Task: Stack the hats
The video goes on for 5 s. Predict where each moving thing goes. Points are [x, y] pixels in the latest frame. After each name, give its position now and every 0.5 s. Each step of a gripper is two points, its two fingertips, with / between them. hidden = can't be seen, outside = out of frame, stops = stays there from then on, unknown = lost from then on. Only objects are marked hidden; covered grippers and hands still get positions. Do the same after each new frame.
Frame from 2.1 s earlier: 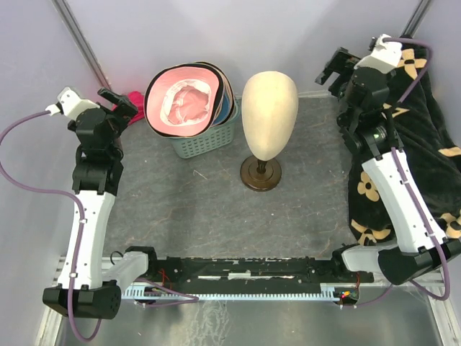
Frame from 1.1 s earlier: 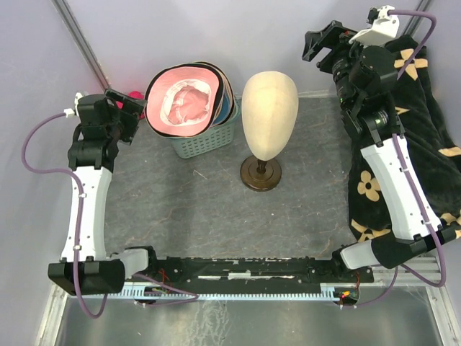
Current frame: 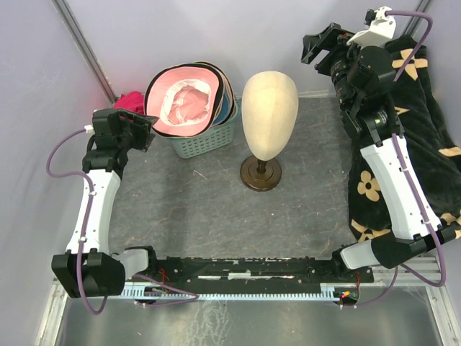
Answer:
pink bucket hat: [183, 102] [183, 102] [183, 102] [183, 101] [184, 101] [182, 93] [180, 81] [180, 77] [185, 60] [197, 51] [210, 49]
robot's left gripper: [154, 134]/[157, 119] [160, 135]/[164, 120] [161, 131]/[165, 119] [167, 127]/[169, 123] [170, 124]/[170, 124] [163, 94]/[163, 94] [166, 67]/[166, 67] [174, 65]/[174, 65] [175, 50]/[175, 50] [183, 44]/[183, 44] [190, 46]/[190, 46]
robot's right gripper: [307, 36]/[333, 44] [306, 37]/[331, 44] [304, 37]/[329, 44] [300, 38]/[324, 44] [295, 38]/[318, 42] [257, 45]/[281, 41] [213, 88]/[233, 71] [204, 96]/[225, 76] [213, 73]/[235, 56] [221, 53]/[243, 40] [229, 39]/[250, 28]

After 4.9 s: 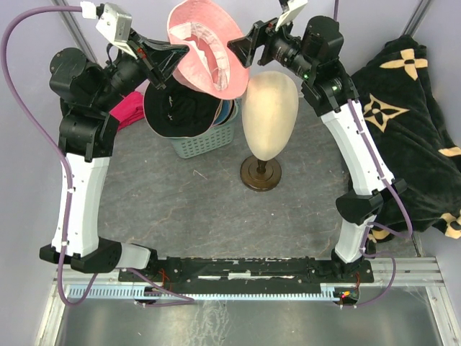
pink bucket hat: [207, 49] [216, 48] [225, 46] [233, 45] [245, 49] [258, 54] [270, 59] [272, 62] [273, 66] stops
robot's left gripper: [188, 46]/[188, 46] [196, 48]/[196, 48] [203, 51]/[203, 51] [209, 51]/[209, 51] [223, 63]/[223, 63] [233, 71]/[233, 71] [238, 82]/[238, 82] [241, 84]/[241, 84] [241, 80]/[241, 80] [233, 87]/[233, 87] [237, 90]/[237, 90]
robot's right gripper: [228, 44]/[249, 33] [228, 35]/[247, 25] [234, 33]/[235, 33] [258, 11]/[258, 11] [268, 28]/[268, 28] [299, 25]/[299, 25] [306, 45]/[306, 45] [314, 51]/[314, 51] [310, 52]/[310, 52] [316, 62]/[316, 62] [318, 63]/[318, 63]

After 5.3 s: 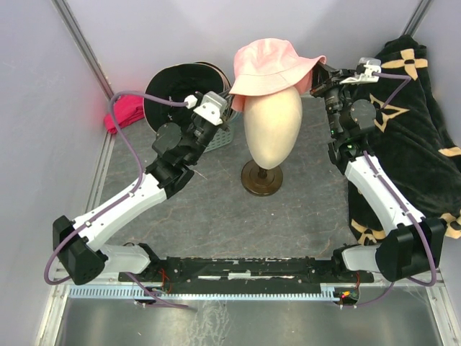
pink bucket hat: [274, 70] [271, 78] [269, 82] [271, 79] [276, 73] [273, 80] [272, 85] [271, 90] [273, 94] [278, 96] [280, 99]
robot's left gripper: [235, 87]/[235, 87] [230, 98]/[230, 98] [227, 101]/[227, 101] [231, 94]/[231, 94] [240, 86]/[240, 86] [237, 100]/[237, 100] [236, 109]/[236, 109] [240, 120]/[240, 120] [246, 128]/[246, 128] [256, 128]/[256, 128] [260, 132]/[260, 132]
robot's right gripper: [317, 60]/[317, 60] [315, 73]/[315, 73] [318, 78]/[318, 78] [317, 78]/[319, 78] [320, 76]/[322, 76] [317, 80]/[319, 80] [316, 85]/[319, 85] [315, 91]/[318, 91] [314, 92]/[319, 92] [313, 91]/[321, 93] [313, 93]/[326, 95]

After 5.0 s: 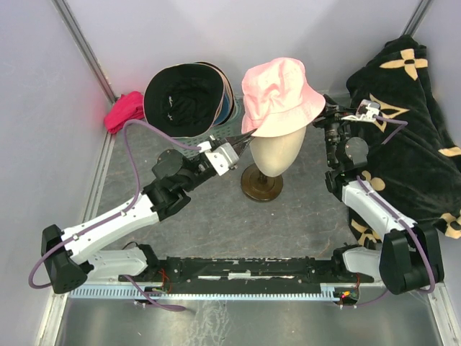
pink bucket hat: [281, 99] [275, 101] [268, 106] [270, 109] [270, 111] [270, 111] [269, 111] [271, 115] [271, 120] [270, 124] [269, 127]
robot's left gripper: [260, 132]/[260, 132] [256, 132]/[256, 132] [252, 133]/[252, 133] [251, 137]/[251, 137] [252, 141]/[252, 141] [252, 142]/[252, 142] [252, 142]/[252, 142] [252, 144]/[252, 144] [249, 147]/[249, 147] [246, 152]/[246, 152] [244, 156]/[244, 156]
robot's right gripper: [314, 92]/[325, 94] [312, 97]/[327, 98] [320, 106]/[333, 110] [330, 108]/[336, 116] [326, 110]/[325, 121] [319, 112]/[316, 124] [308, 112]/[305, 120] [306, 118]/[306, 118] [304, 128]/[304, 128] [302, 134]/[302, 134] [300, 138]/[300, 138]

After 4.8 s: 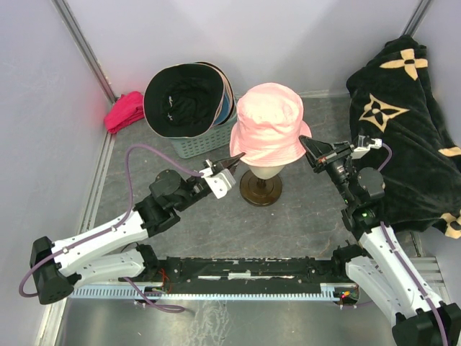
robot's left gripper: [245, 154]/[245, 154] [242, 157]/[242, 157] [236, 155]/[242, 163] [215, 149]/[226, 158] [208, 110]/[224, 114] [186, 108]/[198, 105] [179, 122]/[191, 117] [181, 110]/[195, 105] [204, 90]/[218, 89] [214, 100]/[229, 103] [212, 102]/[227, 107]
robot's right gripper: [300, 137]/[300, 137] [299, 140]/[299, 140] [298, 141]/[297, 146] [302, 153]/[304, 160] [316, 141]/[324, 146] [314, 153]/[324, 158] [309, 178]/[321, 181] [313, 172]/[325, 176] [313, 163]/[325, 167] [313, 159]/[325, 163] [313, 159]/[326, 162]

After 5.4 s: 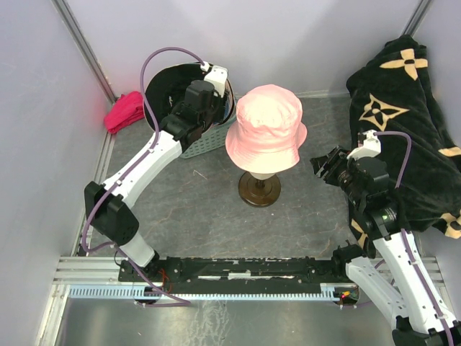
tan hat with black lining: [181, 100] [181, 99] [180, 96] [182, 90] [188, 79] [190, 64] [198, 49] [219, 38] [242, 40] [255, 41] [257, 41]
robot's left gripper: [210, 104]/[222, 107] [208, 103]/[218, 105] [212, 105]/[212, 105] [200, 72]/[200, 72] [190, 38]/[190, 38] [186, 18]/[186, 18] [204, 4]/[204, 4] outside [252, 3]/[252, 3] outside outside
robot's right gripper: [312, 158]/[325, 162] [312, 156]/[325, 160] [313, 155]/[326, 159] [316, 148]/[329, 151] [315, 126]/[328, 131] [323, 107]/[337, 114] [320, 80]/[337, 88] [304, 59]/[321, 65] [286, 50]/[302, 52] [282, 48]/[299, 48] [279, 52]/[297, 52]

